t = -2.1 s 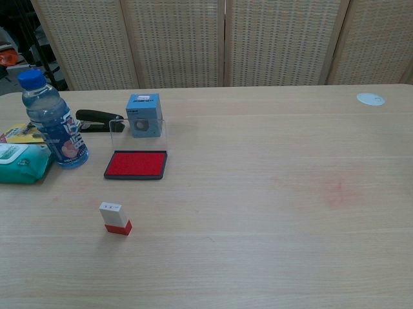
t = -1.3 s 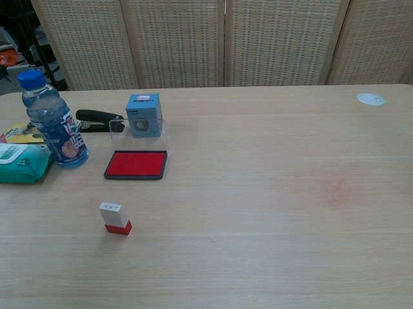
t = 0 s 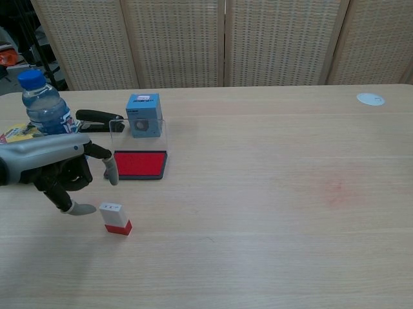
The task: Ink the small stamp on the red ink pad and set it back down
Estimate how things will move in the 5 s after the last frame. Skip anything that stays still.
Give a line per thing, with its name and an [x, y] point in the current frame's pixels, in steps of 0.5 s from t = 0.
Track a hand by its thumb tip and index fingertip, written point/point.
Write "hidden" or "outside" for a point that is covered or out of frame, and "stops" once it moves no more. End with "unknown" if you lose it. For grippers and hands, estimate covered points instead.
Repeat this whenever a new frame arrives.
small white and red stamp: [116, 218] [116, 218] [116, 218] [116, 218] [116, 215] [123, 180] [135, 146] [133, 134] [132, 145] [130, 154] [131, 156]
five-fingered robot hand: [94, 209]/[115, 183] [105, 214]/[119, 194] [106, 215]/[117, 198] [113, 218]/[121, 203] [112, 214]/[117, 203] [118, 178]/[122, 169] [132, 142]/[138, 133] [134, 128]/[137, 122] [134, 140]/[137, 134] [132, 148]/[134, 141] [132, 150]/[134, 144]

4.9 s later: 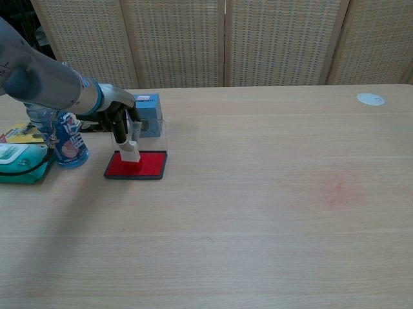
small white and red stamp: [131, 156] [129, 158] [127, 158] [126, 158] [121, 149] [119, 142] [105, 180] [99, 194] [97, 200] [94, 201] [92, 204]
five-fingered robot hand: [132, 149]/[134, 143] [130, 153]/[132, 146] [128, 154]/[131, 147] [128, 155]/[131, 148] [121, 146]/[123, 138] [116, 138]/[121, 131] [99, 175]/[105, 168] [94, 192]/[101, 184] [92, 198]/[100, 189] stops

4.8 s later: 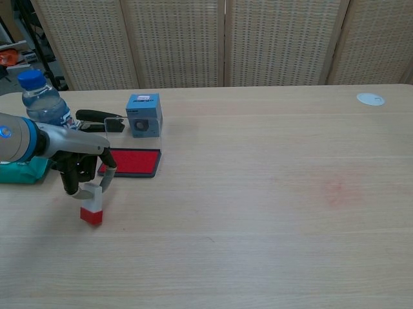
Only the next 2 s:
five-fingered robot hand: [92, 196]/[102, 191] [92, 194]/[102, 189] [90, 199]/[101, 191] [85, 200]/[101, 189] [64, 172]/[116, 122]

